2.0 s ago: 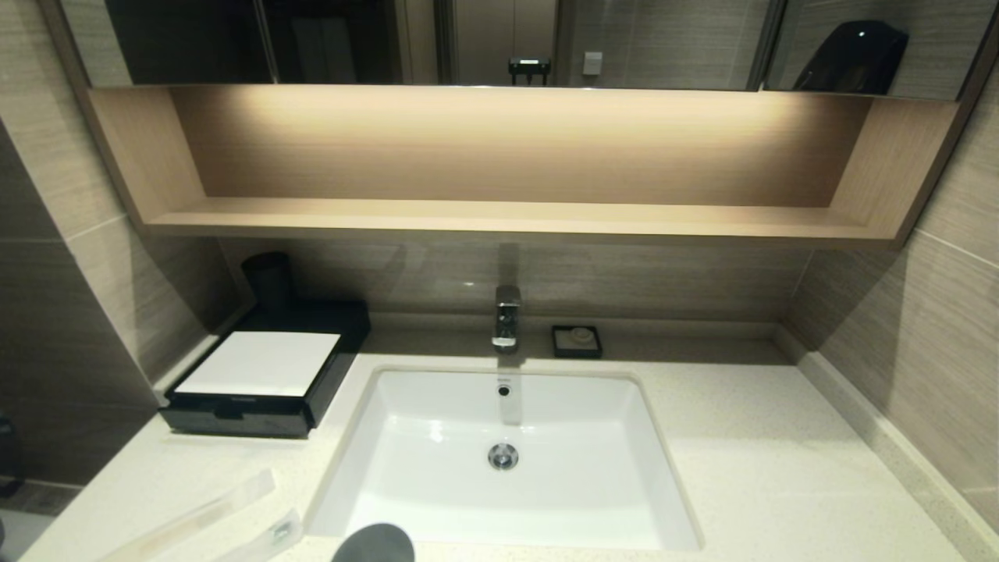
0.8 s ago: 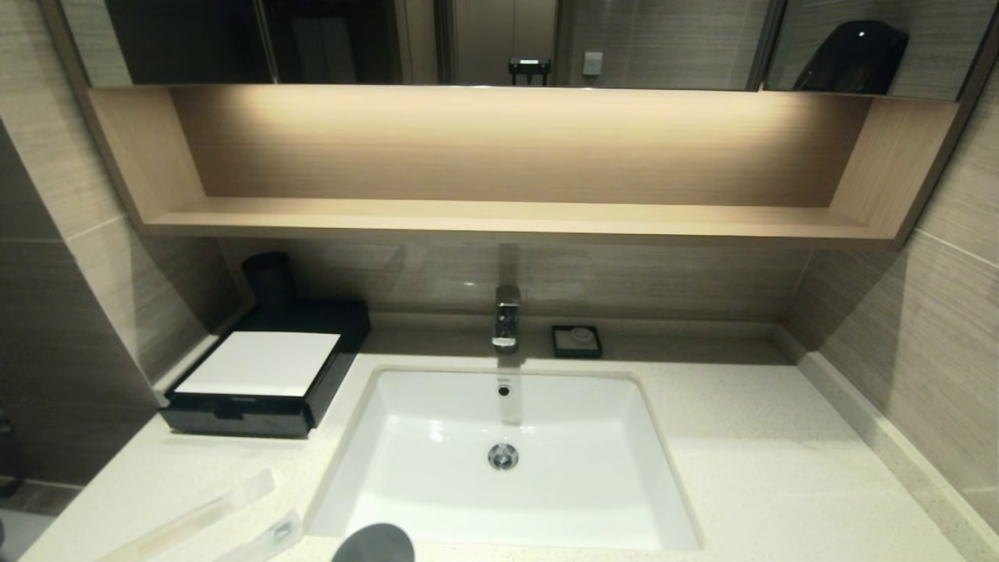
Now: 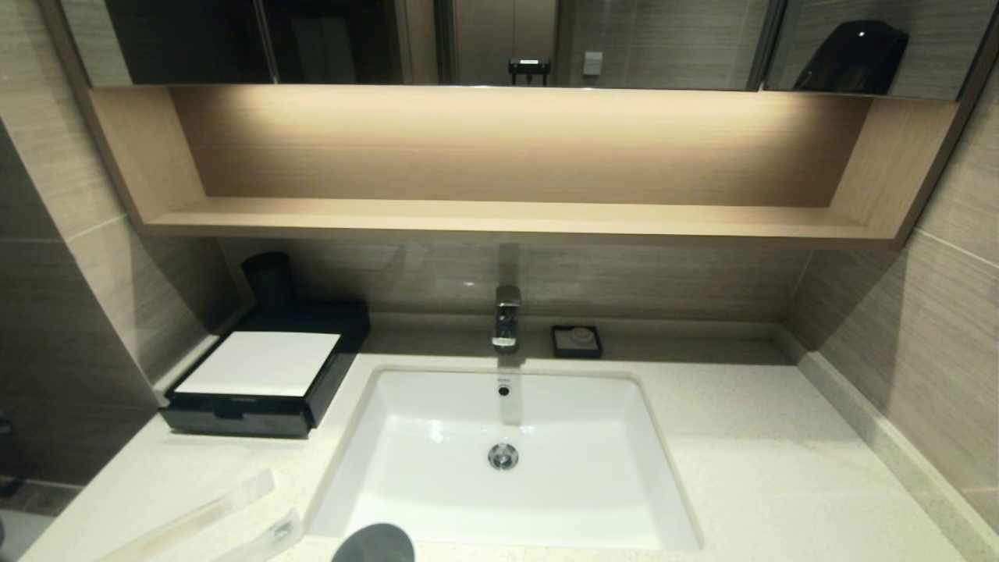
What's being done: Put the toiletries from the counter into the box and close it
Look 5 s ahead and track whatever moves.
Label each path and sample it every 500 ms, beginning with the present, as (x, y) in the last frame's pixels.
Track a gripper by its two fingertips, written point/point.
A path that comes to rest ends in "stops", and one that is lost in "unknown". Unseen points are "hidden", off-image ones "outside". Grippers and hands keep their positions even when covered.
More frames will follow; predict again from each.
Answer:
robot's left gripper: outside outside outside (122, 479)/(125, 480) (215, 496)/(217, 497) (271, 499)/(273, 500) (321, 512)/(323, 513) (334, 513)/(336, 514) (341, 519)/(343, 520) (368, 519)/(370, 521) (373, 520)/(375, 521)

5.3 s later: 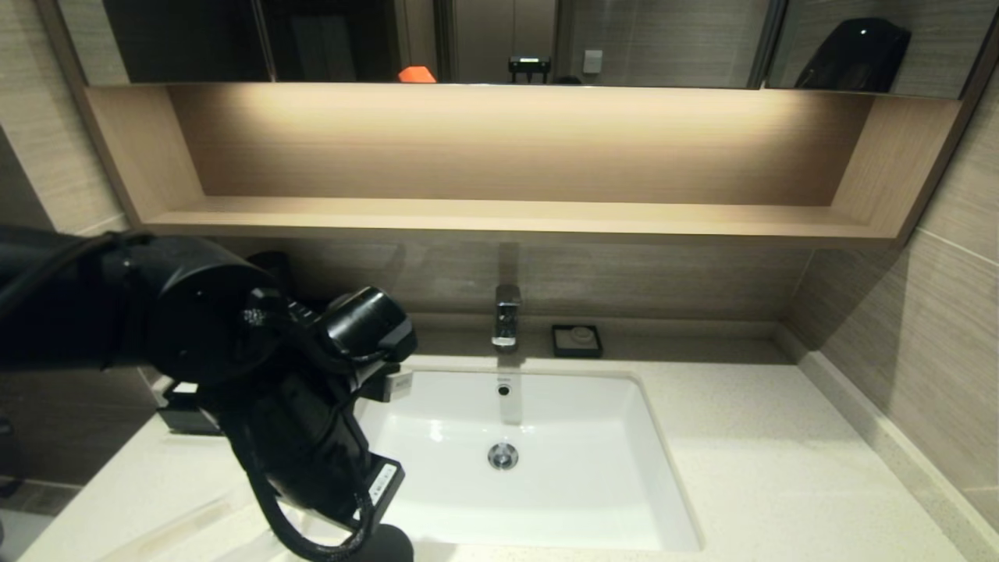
robot's left gripper: (362, 520)/(364, 522) (324, 511)/(379, 534) (310, 513)/(390, 540) (292, 521)/(383, 553) (274, 531)/outside (242, 549)/outside (229, 550)/outside (235, 539)/outside (261, 511)/(345, 554) (269, 499)/(341, 553) (274, 492)/(336, 552)

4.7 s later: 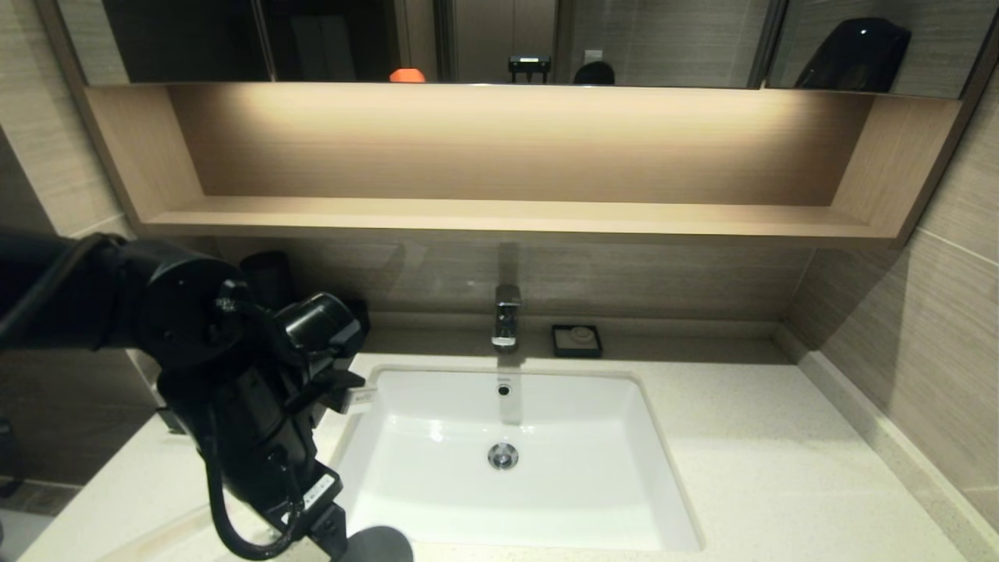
robot's left gripper: (269, 497)/(337, 554) (279, 487)/(339, 548) (292, 483)/(341, 552) (313, 486)/(361, 559) (319, 499)/outside (309, 507)/outside (320, 500)/(387, 560) (315, 504)/outside (314, 506)/outside (326, 529)/(351, 553) (339, 541)/(340, 542)

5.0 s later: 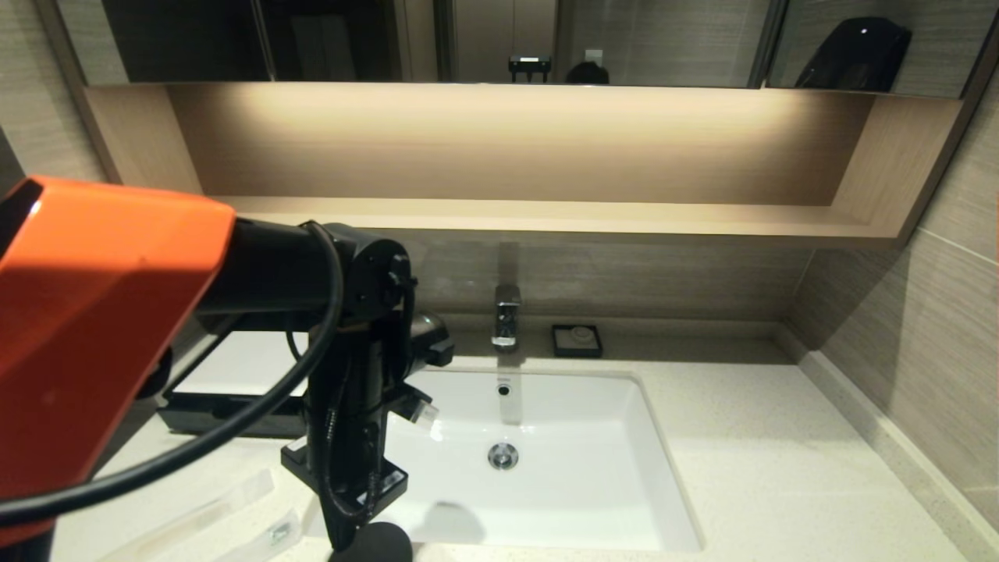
grey cup: (376, 553) (376, 551) (370, 550) (344, 548) (283, 537) (233, 517) (208, 491) (183, 464) (169, 460) (158, 460) (154, 458)
robot's left gripper: (339, 541)/(340, 542) (338, 540)/(340, 542) (330, 537)/(332, 538) (305, 540)/(306, 542) (229, 517)/(231, 518) (154, 493)/(157, 493) (138, 468)/(140, 468) (124, 454)/(126, 453) (111, 454)/(113, 454) (101, 458)/(103, 458) (100, 456)/(103, 455)

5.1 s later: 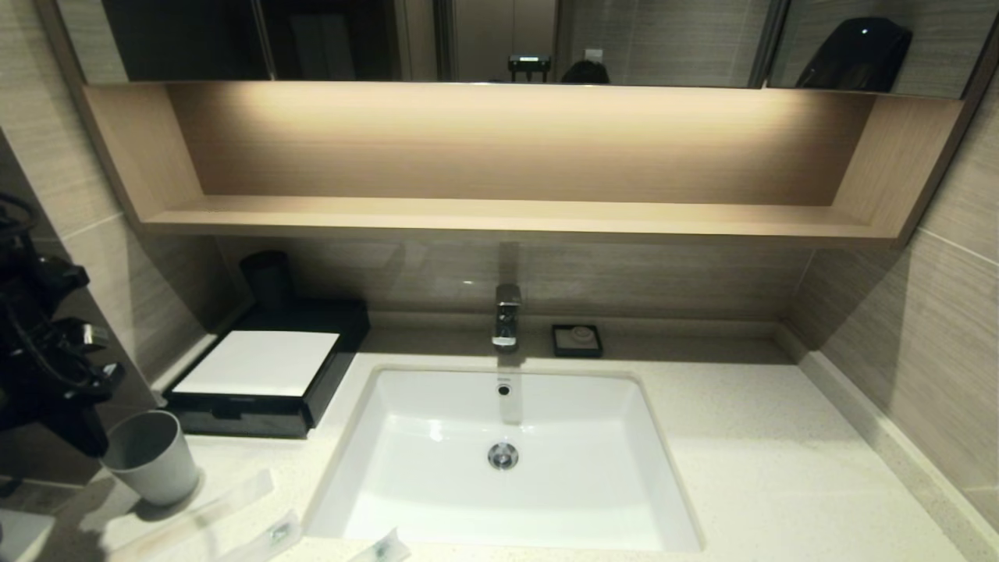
robot's left gripper: (99, 455)/(102, 455) (96, 452)/(98, 451) (94, 455)/(96, 455) (95, 457)/(97, 457) (89, 455)/(110, 448) (66, 450)/(136, 424) (32, 410)/(124, 377) (22, 414)/(124, 388) (19, 434)/(125, 413) (19, 482)/(126, 457) (37, 506)/(141, 483)

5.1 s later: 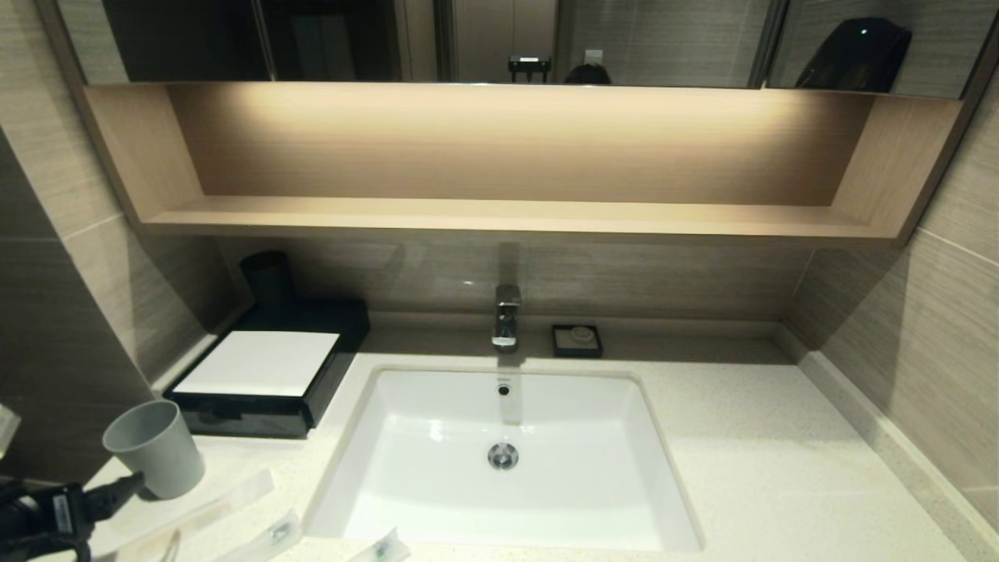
robot's left gripper: (39, 507)/(143, 484) (58, 506)/(156, 486) (78, 513)/(169, 493) (94, 504)/(180, 488) (104, 494)/(187, 480) (119, 503)/(199, 489) (126, 498)/(204, 486) (131, 485)/(207, 474) (138, 477)/(213, 467) (139, 472)/(214, 463) (142, 467)/(215, 459)

